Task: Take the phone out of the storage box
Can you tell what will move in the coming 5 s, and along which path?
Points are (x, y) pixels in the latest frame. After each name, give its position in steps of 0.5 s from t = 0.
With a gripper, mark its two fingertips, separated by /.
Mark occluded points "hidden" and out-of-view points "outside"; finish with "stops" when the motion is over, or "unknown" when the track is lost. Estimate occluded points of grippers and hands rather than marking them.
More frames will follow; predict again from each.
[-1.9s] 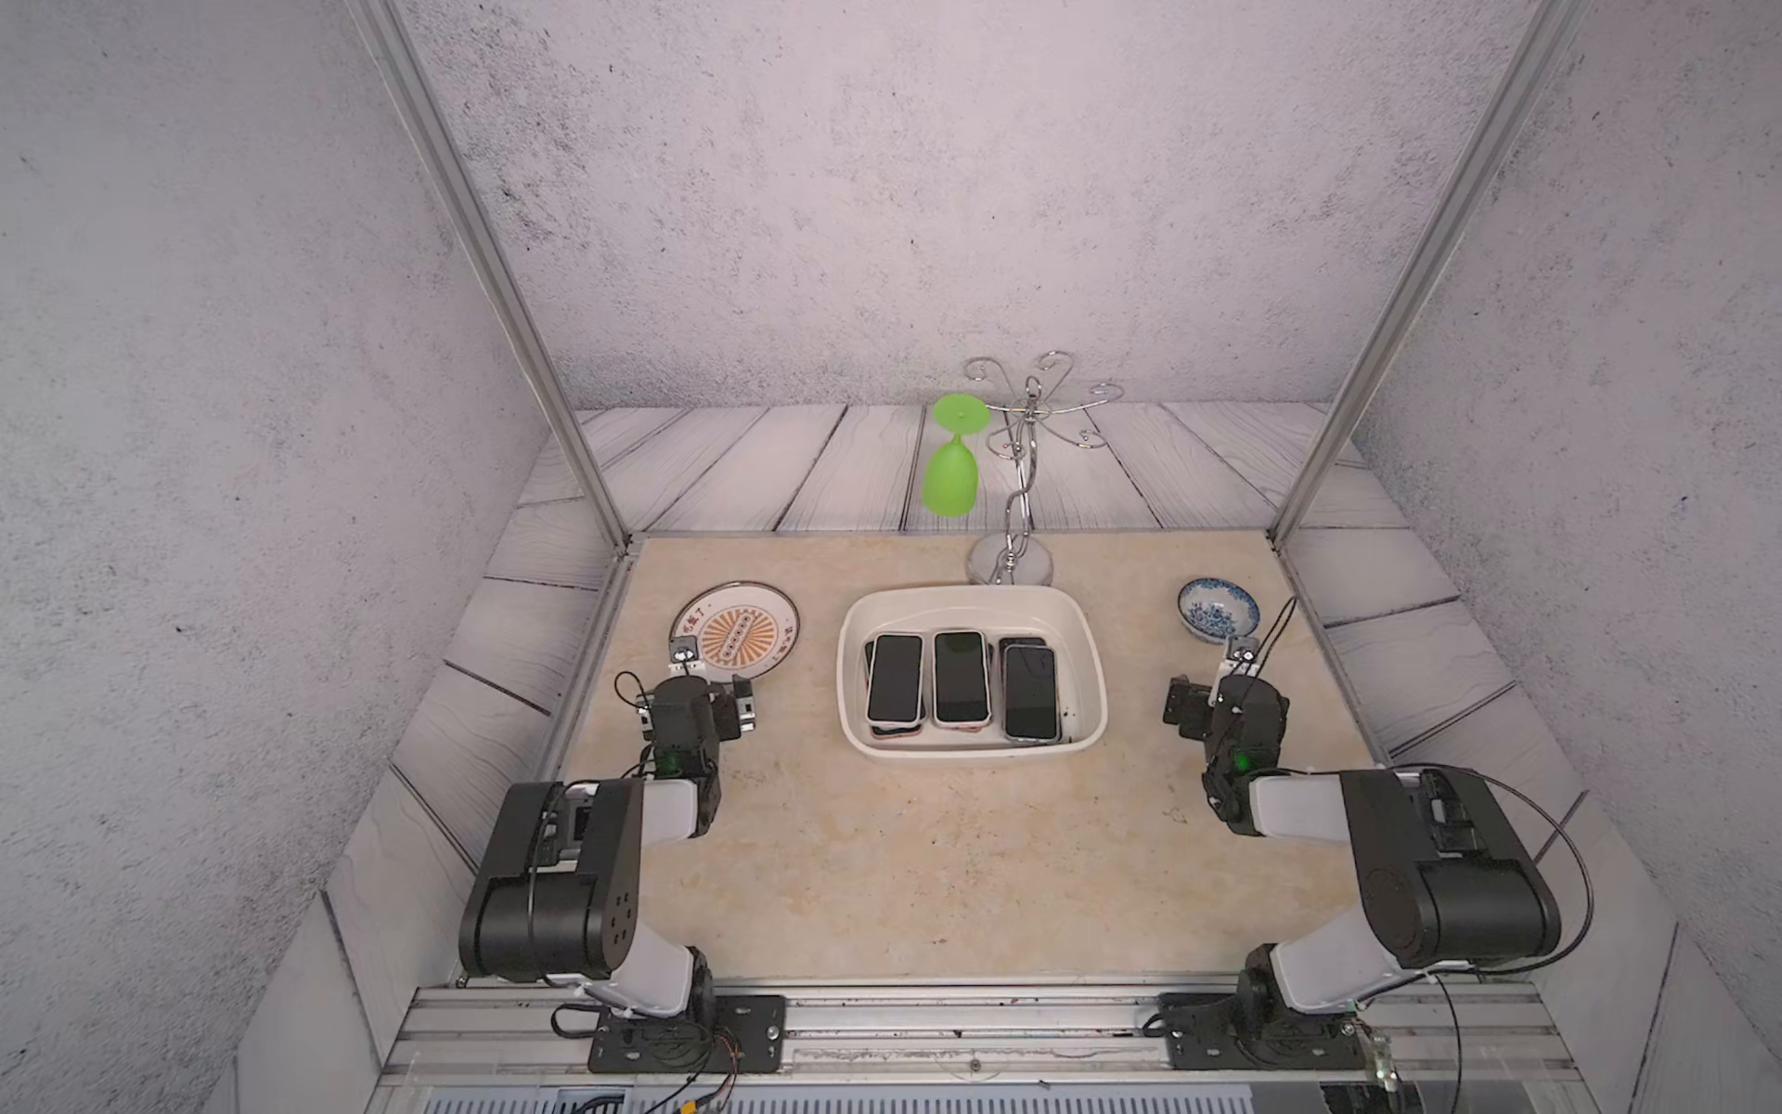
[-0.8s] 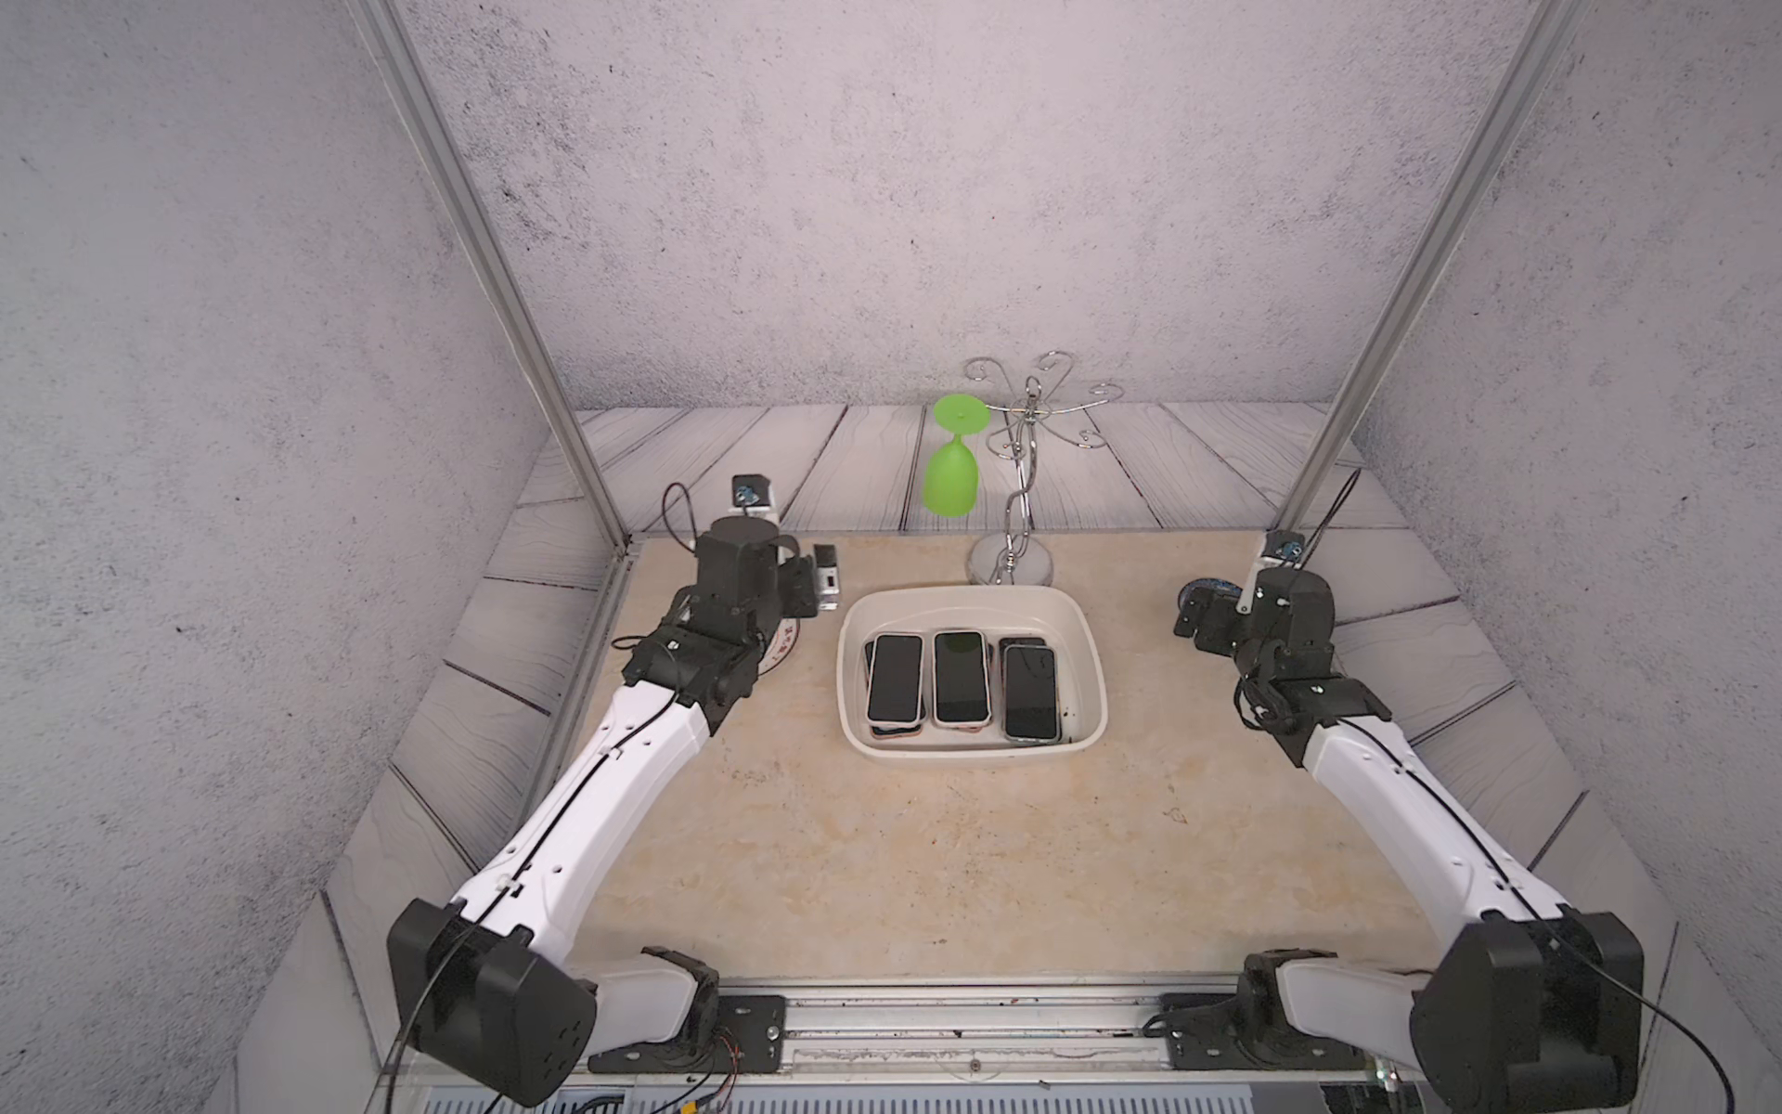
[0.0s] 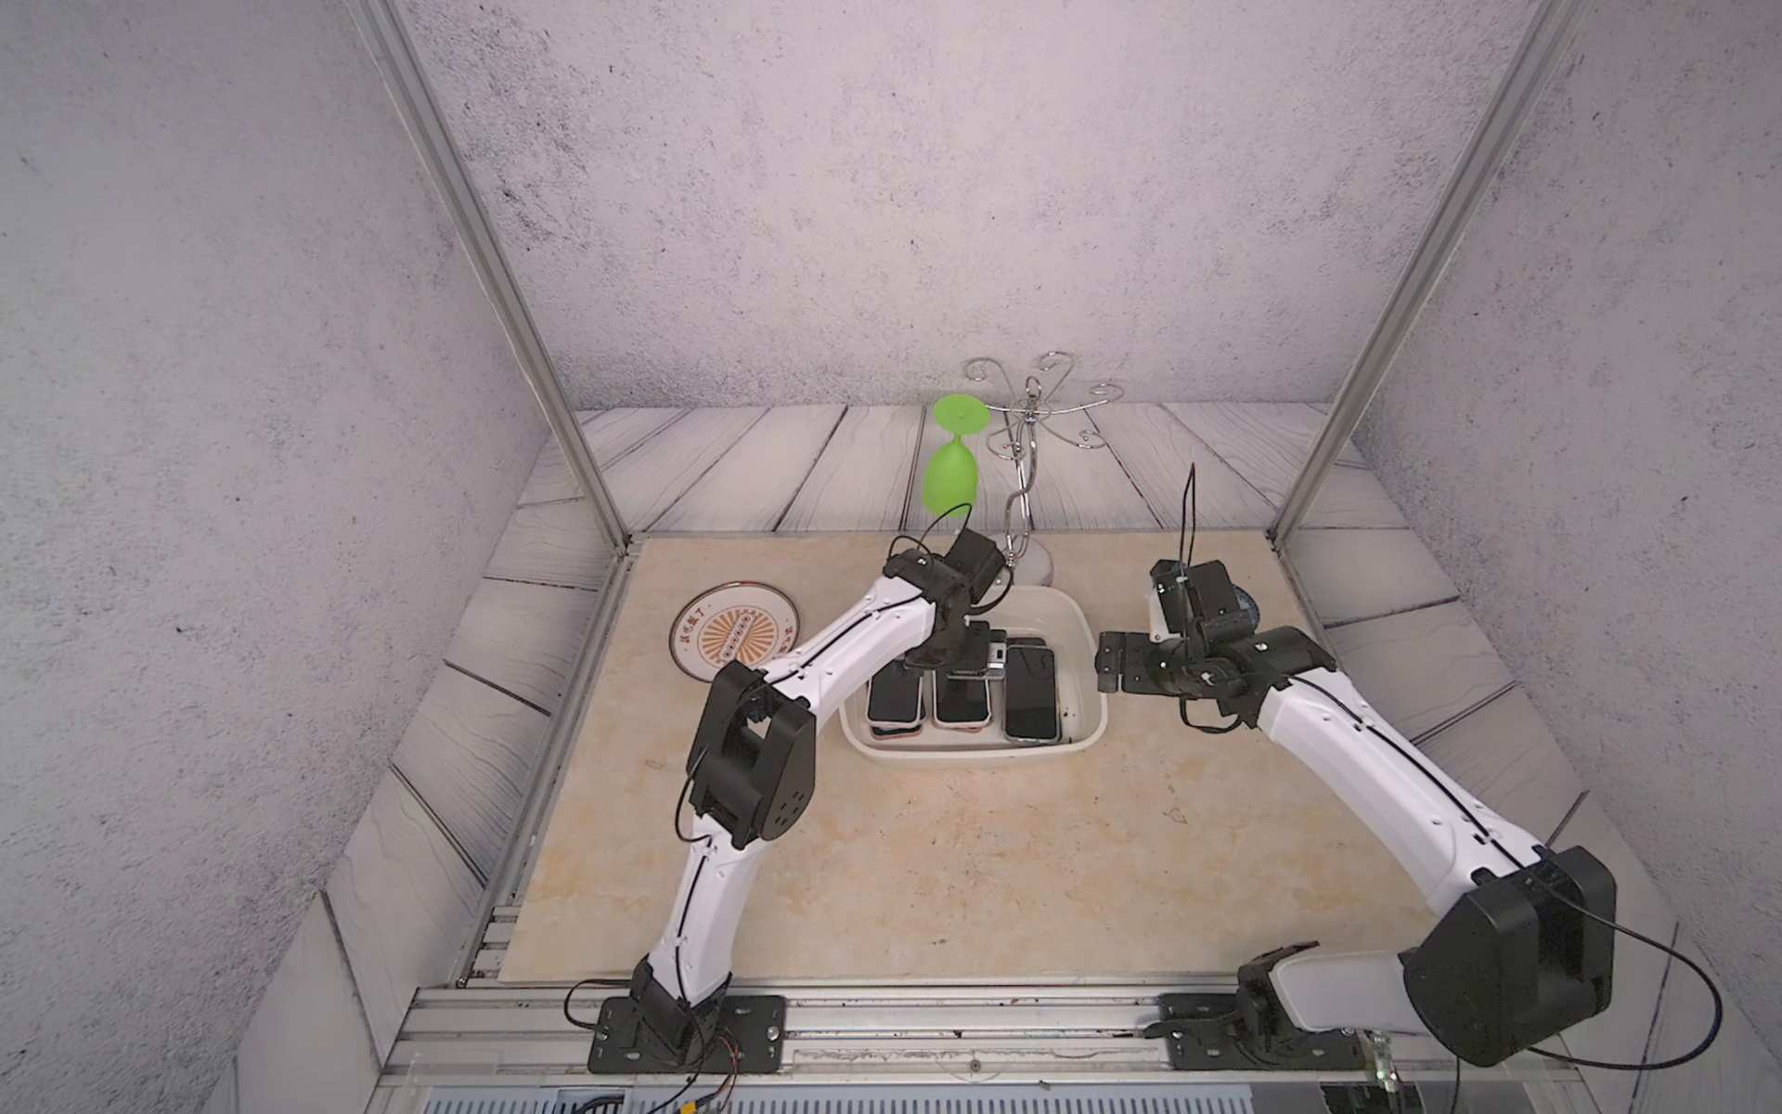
black phone with white case: (961, 677) (962, 678) (963, 679) (961, 660) (963, 667) (964, 707) (965, 766) (966, 826) (969, 851) stops
robot's left gripper: (925, 671)/(991, 674) (928, 695)/(993, 698) (936, 697)/(987, 701) (928, 677)/(982, 685) (935, 689)/(988, 697) (942, 691)/(1002, 696) (848, 644)/(911, 638) (842, 670)/(906, 664) (839, 676)/(903, 670) (840, 678)/(904, 672) (864, 656)/(930, 654)
robot's right gripper: (1100, 661)/(1174, 666) (1100, 672)/(1174, 674) (1096, 674)/(1166, 676) (1037, 624)/(1093, 630) (977, 627)/(1004, 642) (974, 648)/(979, 650) (1008, 811)/(1015, 813) (962, 829)/(969, 831) (957, 822)/(966, 825) (979, 825)/(1016, 831) (1023, 768)/(1077, 767)

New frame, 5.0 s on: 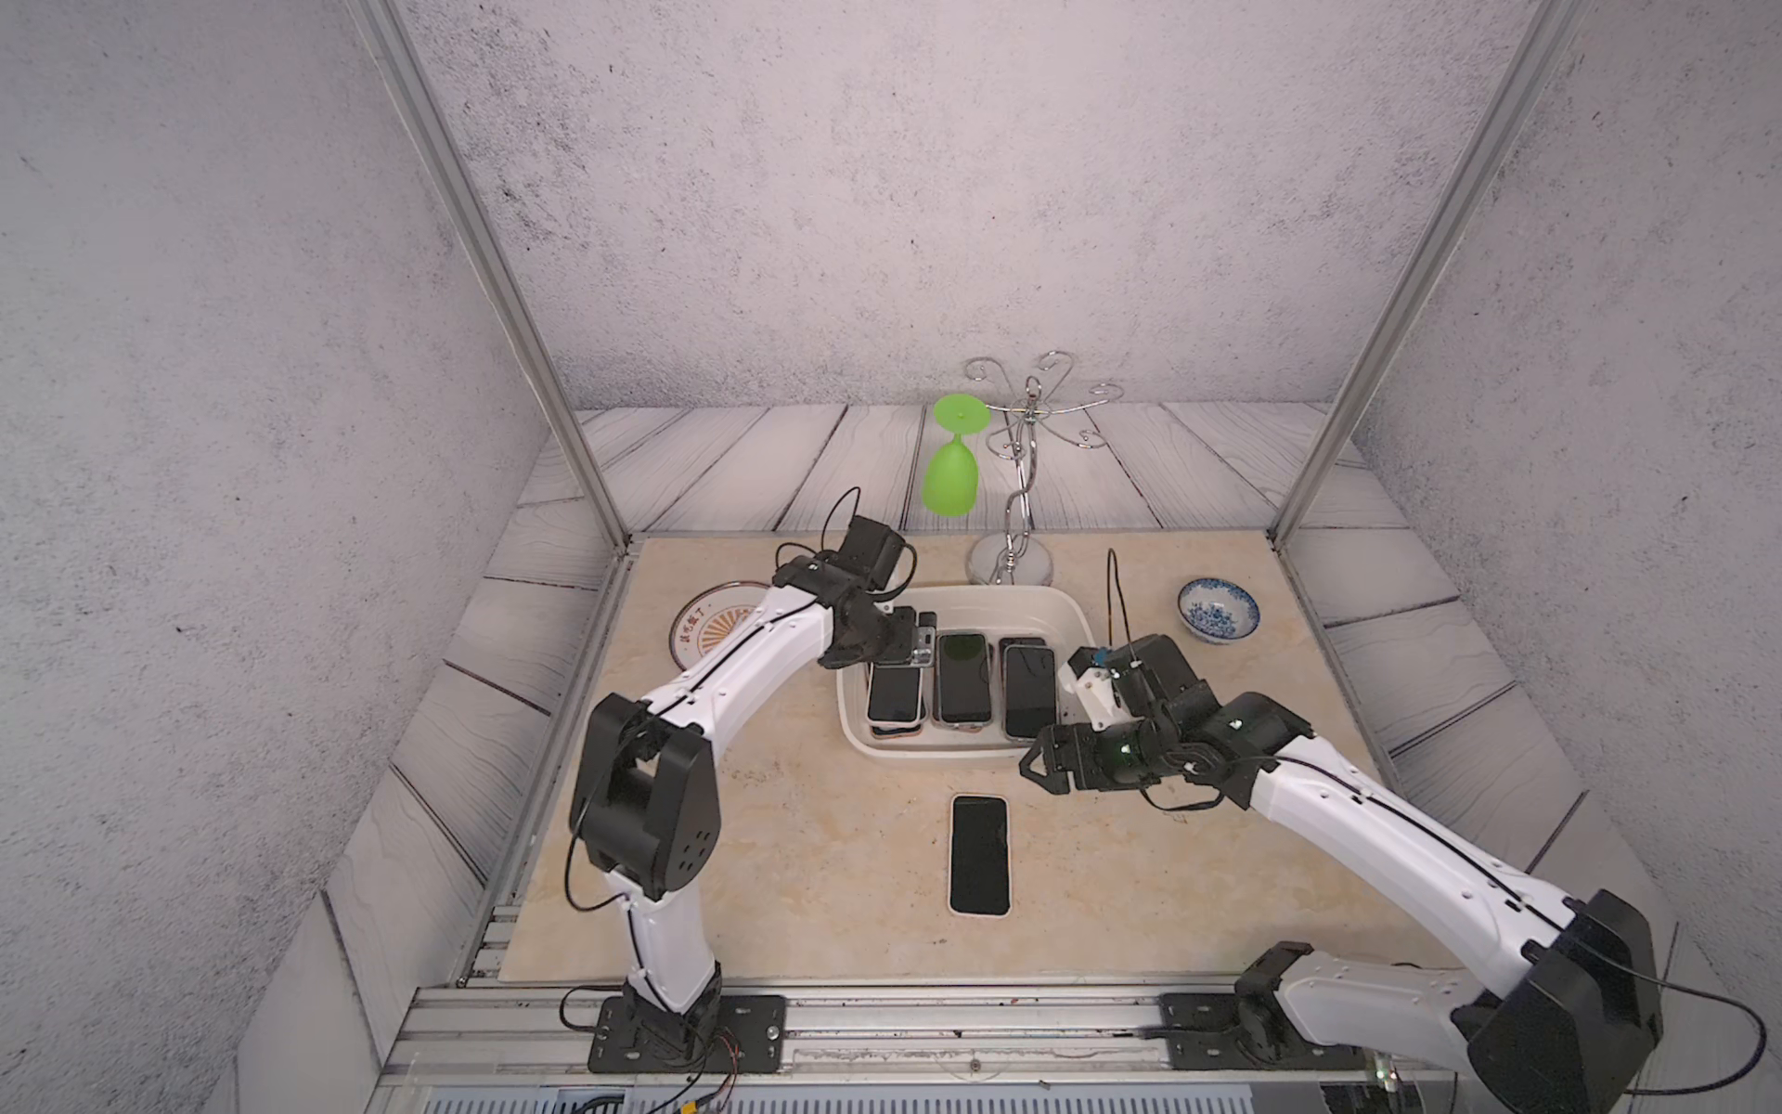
black phone with pale pink case: (897, 680) (897, 680) (896, 680) (894, 680) (885, 651) (894, 654) (913, 668) (981, 742) (1057, 841) (1043, 841) (1041, 839)
robot's left gripper: (864, 656)/(930, 654) (860, 681)/(923, 688) (867, 689)/(928, 697) (869, 693)/(922, 702) (856, 673)/(908, 681) (867, 673)/(921, 677) (877, 680)/(929, 682) (857, 643)/(919, 634) (853, 642)/(915, 633) (850, 650)/(912, 642) (849, 656)/(912, 648)
robot's right gripper: (1023, 768)/(1077, 767) (1021, 748)/(1078, 744) (1018, 753)/(1073, 748) (1016, 751)/(1068, 747) (1008, 695)/(1058, 695) (938, 608)/(965, 623) (901, 649)/(913, 657) (998, 717)/(1005, 719) (1065, 843)/(1075, 844) (1035, 825)/(1043, 828) (1035, 828)/(1043, 830)

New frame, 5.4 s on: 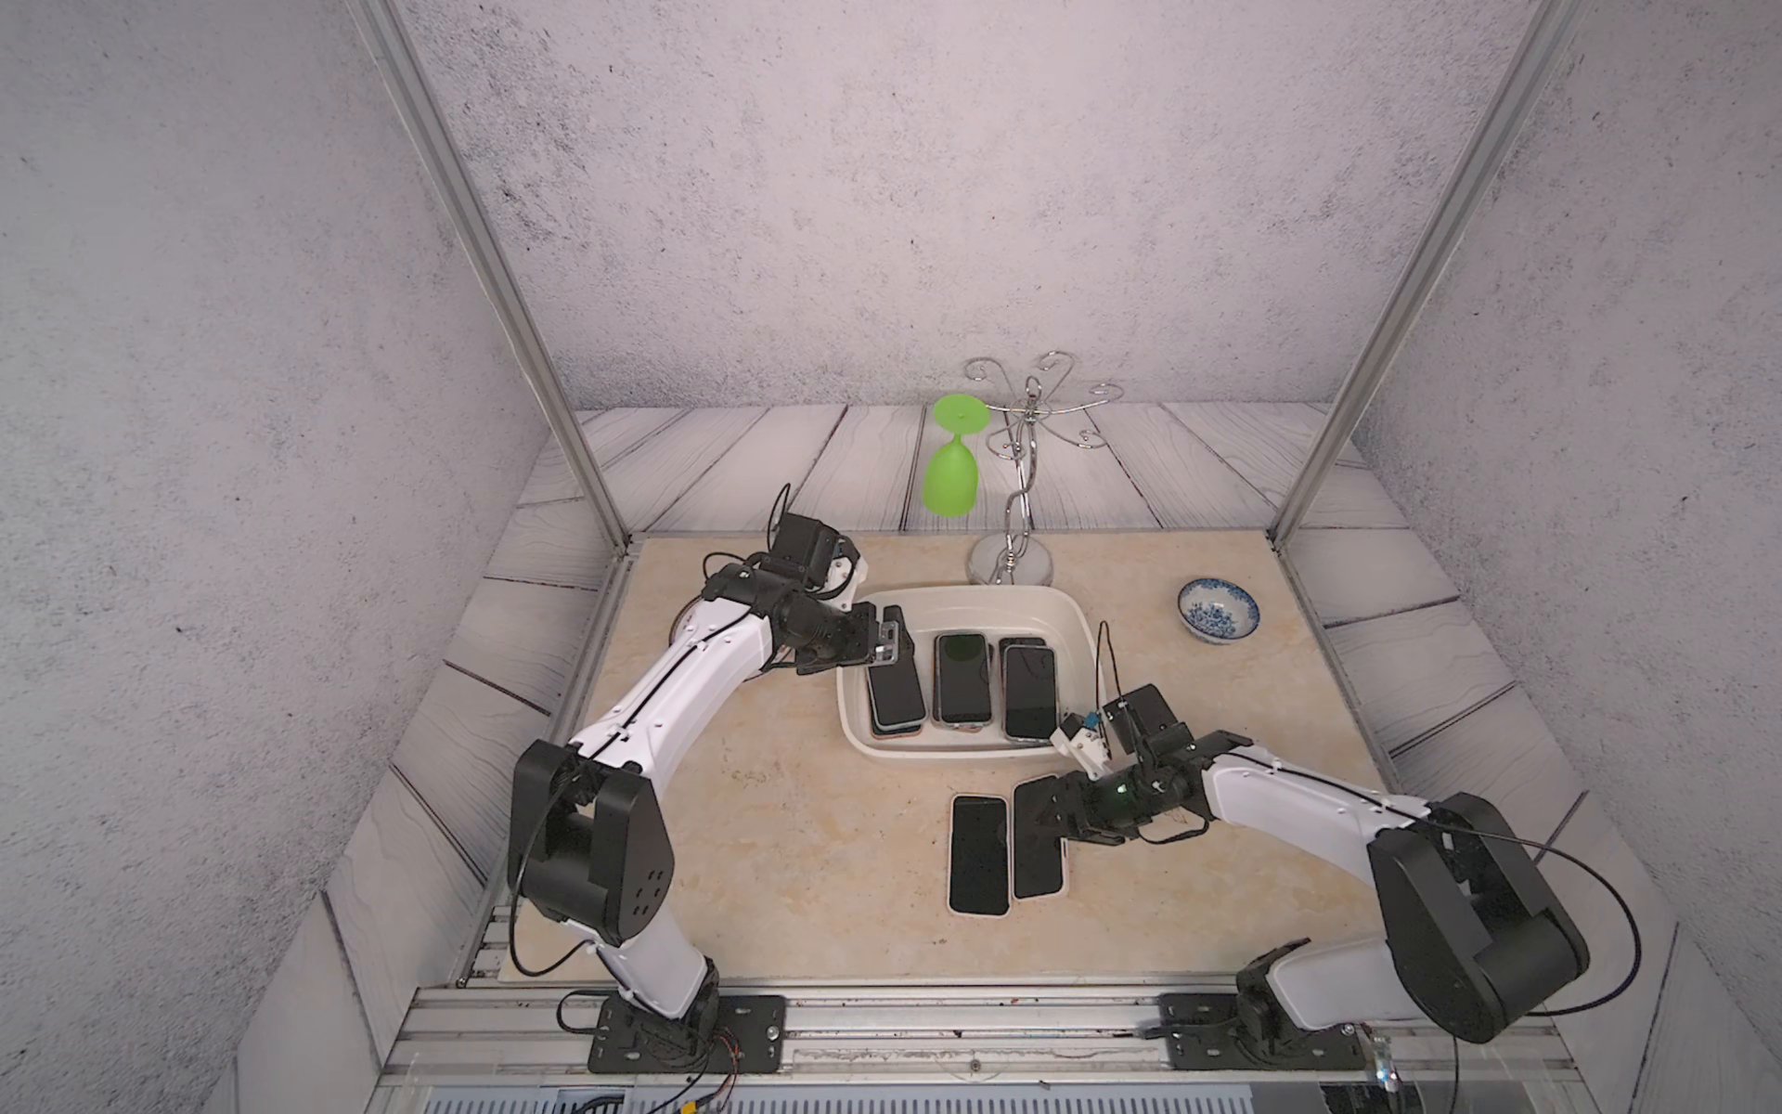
robot's left gripper: (849, 658)/(912, 650) (848, 665)/(911, 657) (865, 668)/(930, 666) (866, 692)/(930, 693) (862, 692)/(926, 693) (858, 675)/(920, 680) (862, 681)/(924, 687) (864, 689)/(925, 690) (866, 687)/(916, 689) (867, 670)/(919, 674) (883, 668)/(935, 671)
robot's right gripper: (1030, 831)/(1056, 837) (1068, 858)/(1111, 866) (1106, 837)/(1109, 837) (1087, 844)/(1090, 844) (1071, 857)/(1076, 857) (1075, 829)/(1109, 829) (1050, 789)/(1083, 786) (1045, 796)/(1077, 791) (1039, 784)/(1070, 779) (1020, 666)/(1049, 666) (941, 624)/(966, 635)

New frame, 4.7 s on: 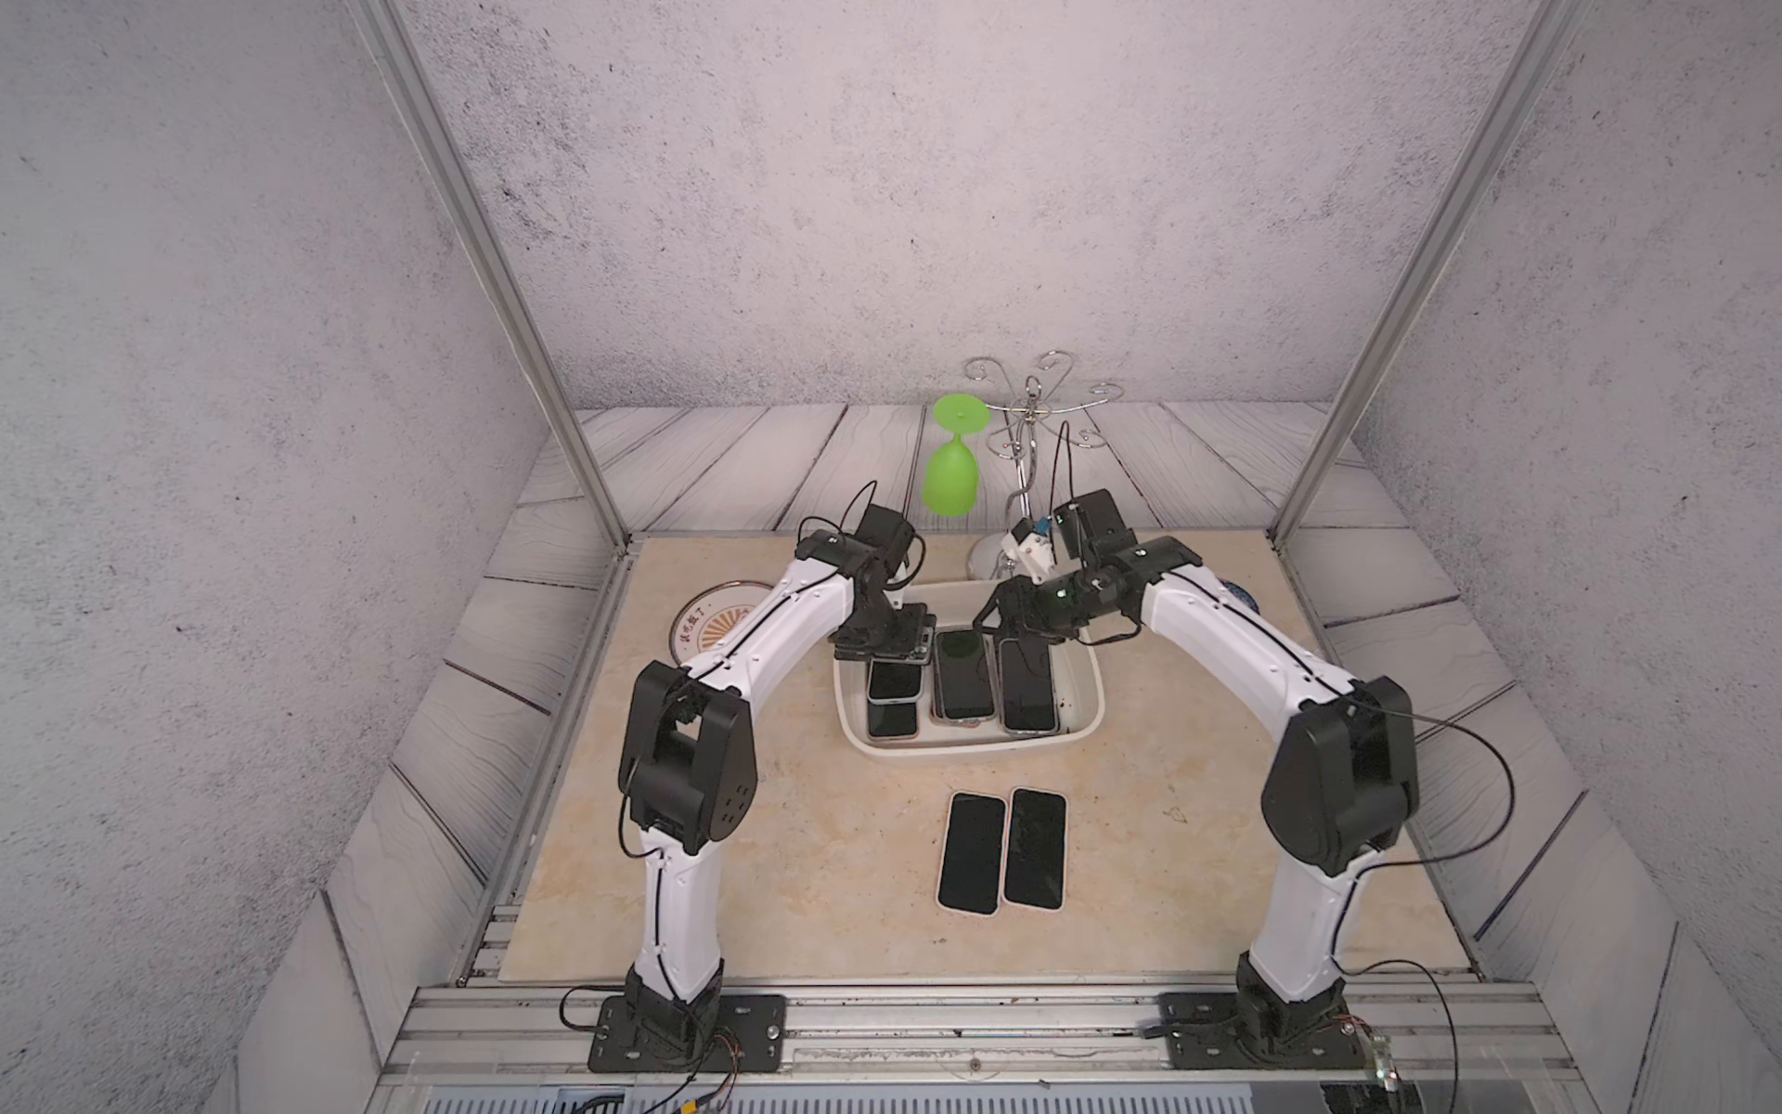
black phone with clear case: (897, 652) (905, 660) (923, 674) (1070, 764) (1103, 835) (1093, 848) stops
robot's left gripper: (875, 658)/(927, 661) (887, 673)/(939, 676) (894, 678)/(945, 680) (844, 617)/(910, 612) (838, 656)/(903, 650) (834, 657)/(899, 651) (828, 659)/(894, 654) (823, 666)/(890, 662) (833, 673)/(899, 669) (852, 682)/(916, 677) (859, 676)/(921, 680)
robot's right gripper: (974, 628)/(1001, 633) (930, 625)/(953, 638) (918, 648)/(923, 651) (1087, 756)/(1095, 758) (1096, 810)/(1105, 813) (1080, 819)/(1098, 827) (1110, 790)/(1145, 809) (1147, 820)/(1148, 821) (1122, 812)/(1124, 813) (1110, 799)/(1138, 811) (1122, 705)/(1162, 716)

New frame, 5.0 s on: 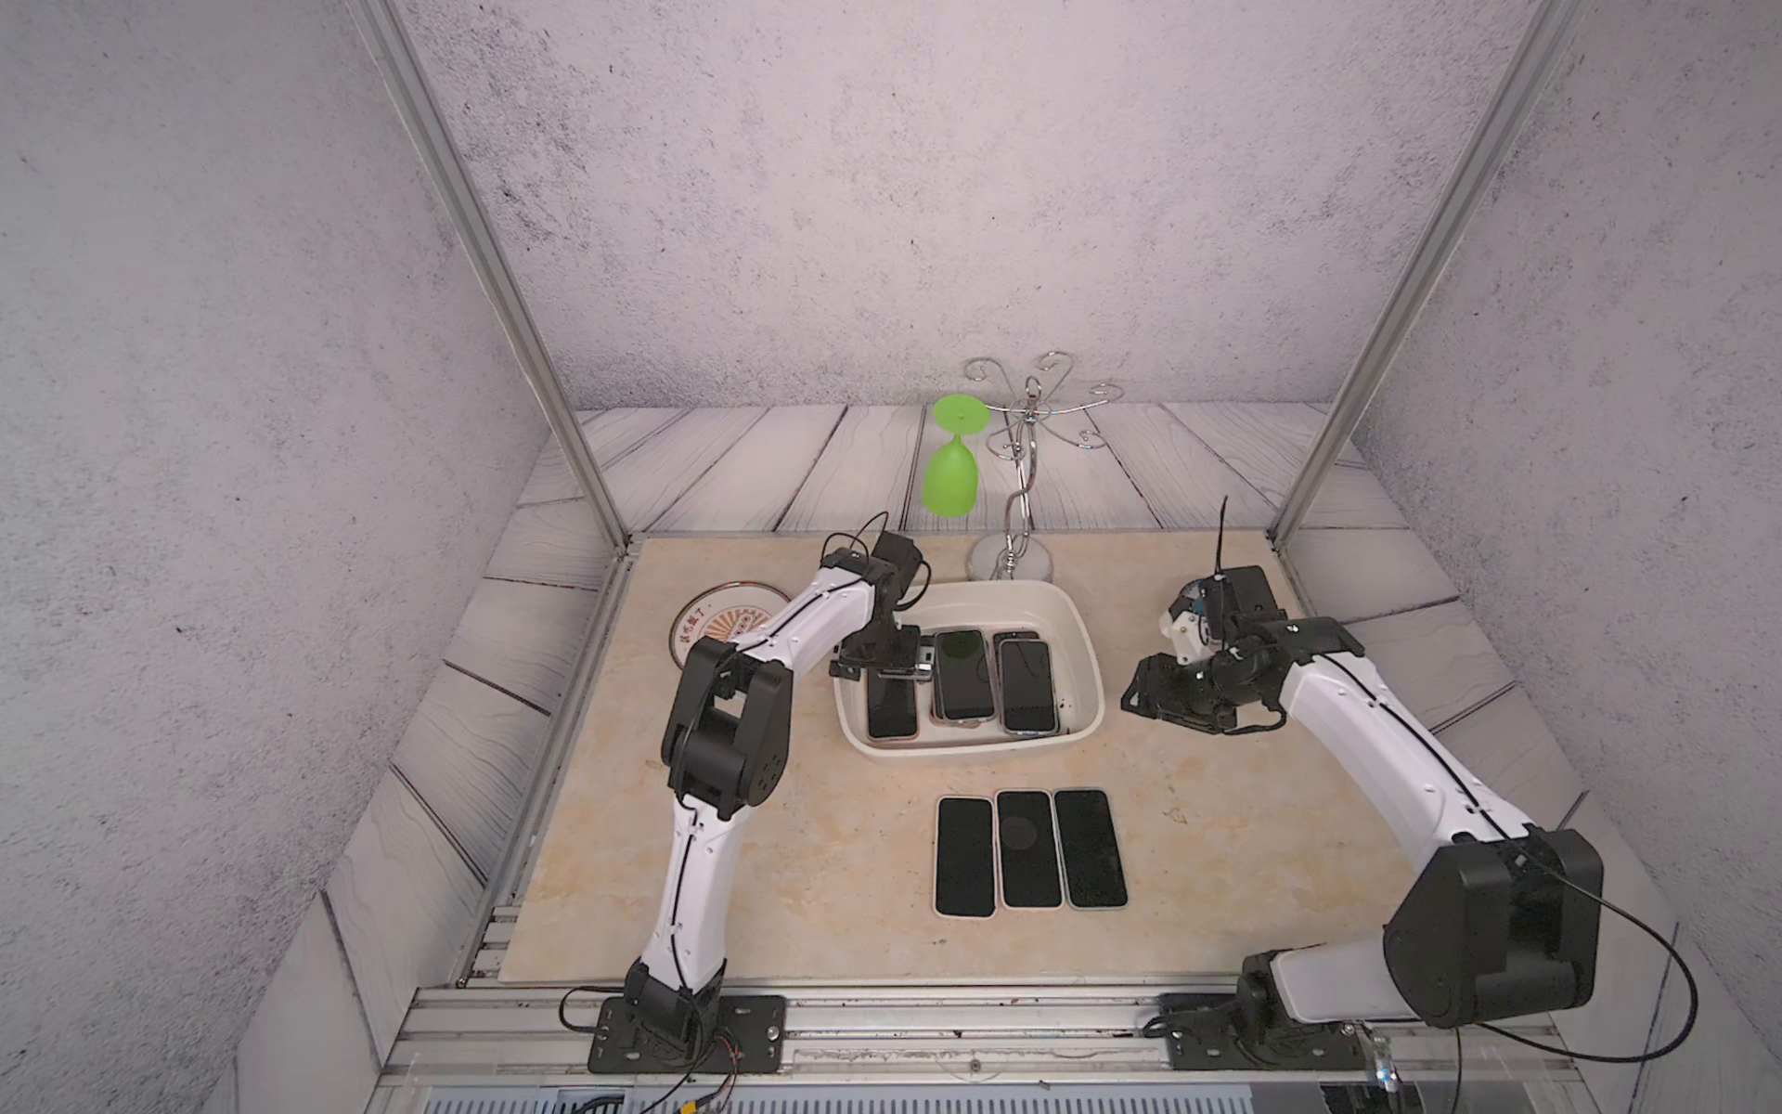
black phone with coral case: (891, 693) (891, 693) (885, 691) (891, 696) (891, 696) (891, 696) (891, 696) (885, 694) (890, 682) (912, 675) (933, 694)
robot's right gripper: (1122, 705)/(1162, 716) (1116, 708)/(1154, 717) (1102, 709)/(1138, 718) (1071, 654)/(1102, 663) (1067, 663)/(1097, 673) (1064, 668)/(1094, 677) (1059, 675)/(1088, 684) (1059, 678)/(1087, 687) (1048, 614)/(1074, 624) (943, 610)/(970, 619) (918, 648)/(924, 650)

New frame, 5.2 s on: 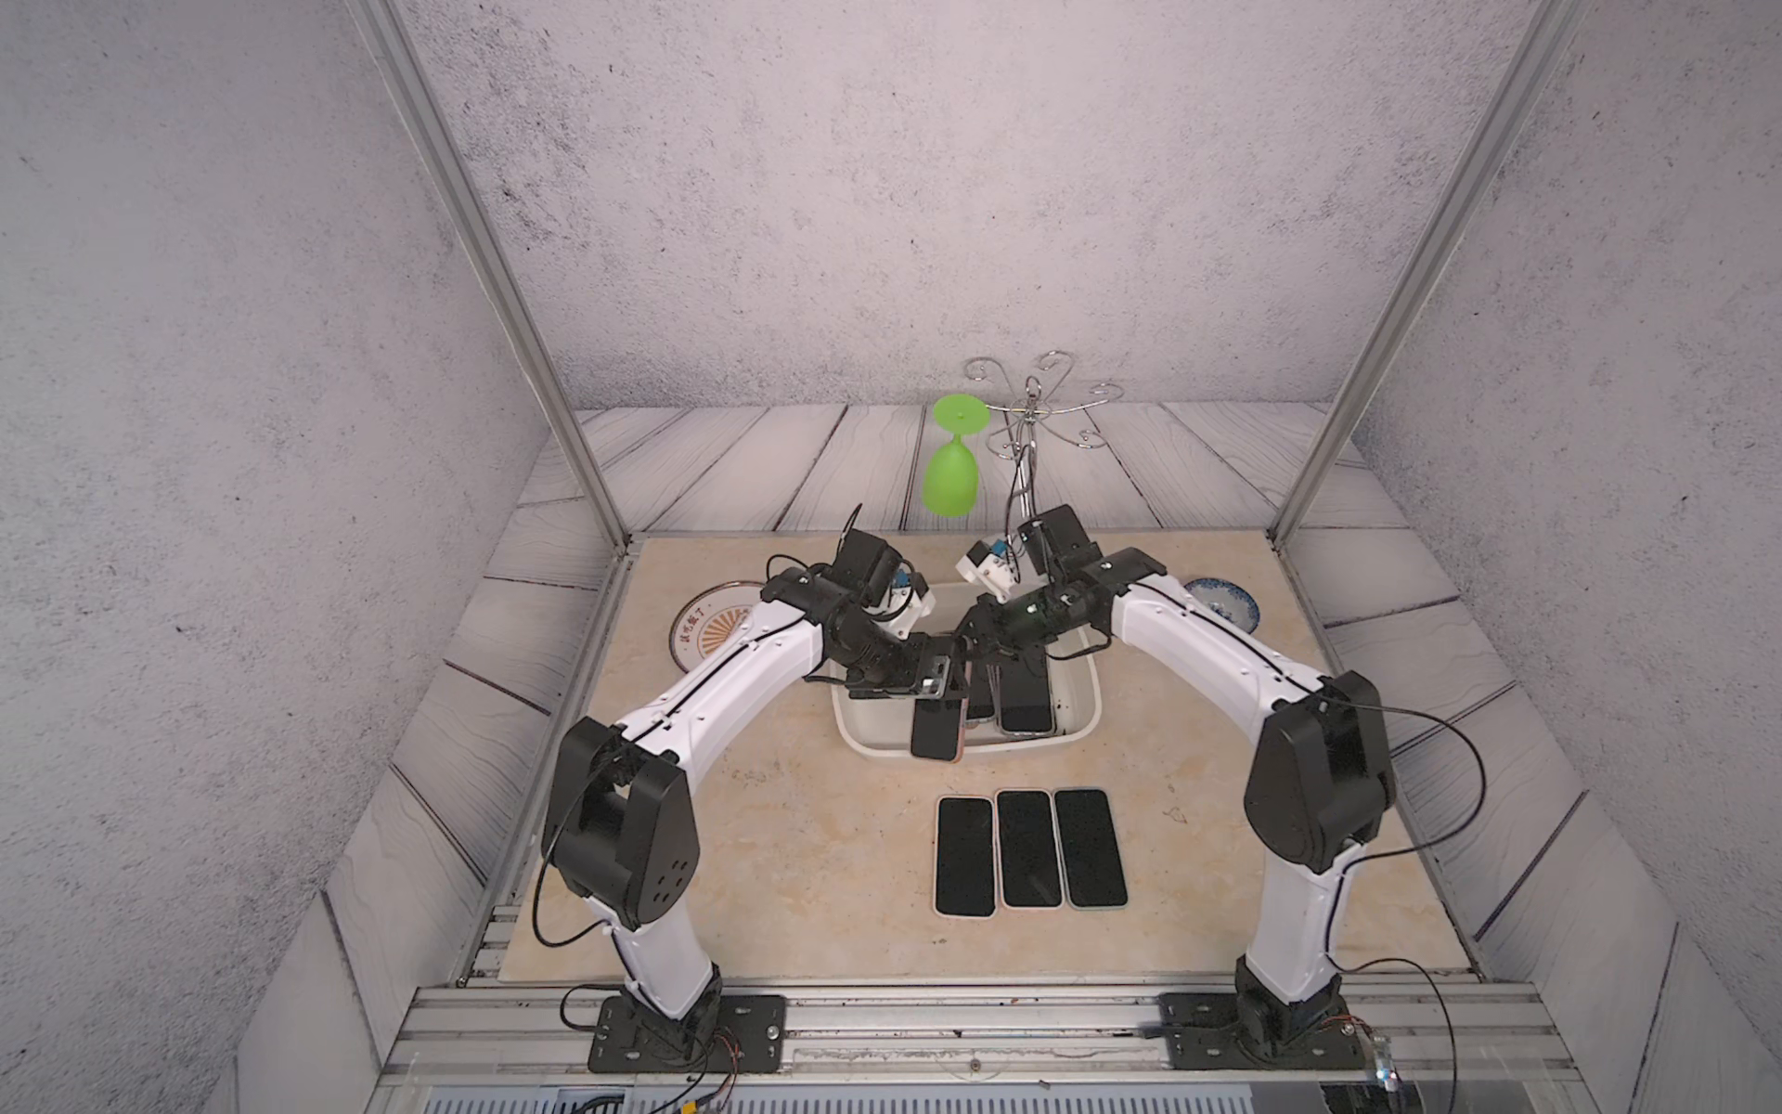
black phone with coral case: (941, 702) (1119, 764) (1152, 828) stops
robot's left gripper: (903, 690)/(962, 690) (860, 622)/(922, 617) (858, 653)/(920, 647) (856, 658)/(919, 652) (852, 673)/(915, 668) (848, 675)/(911, 670) (851, 676)/(913, 669) (891, 650)/(954, 648) (782, 639)/(850, 621) (780, 675)/(848, 660) (777, 690)/(844, 674)
robot's right gripper: (944, 656)/(950, 657) (1139, 725)/(1149, 724) (1132, 773)/(1142, 773) (1124, 793)/(1133, 793) (1122, 797)/(1162, 805) (1130, 786)/(1178, 813) (1126, 789)/(1171, 819) (1148, 728)/(1198, 754) (998, 613)/(1052, 609) (932, 641)/(989, 626) (931, 663)/(986, 646)

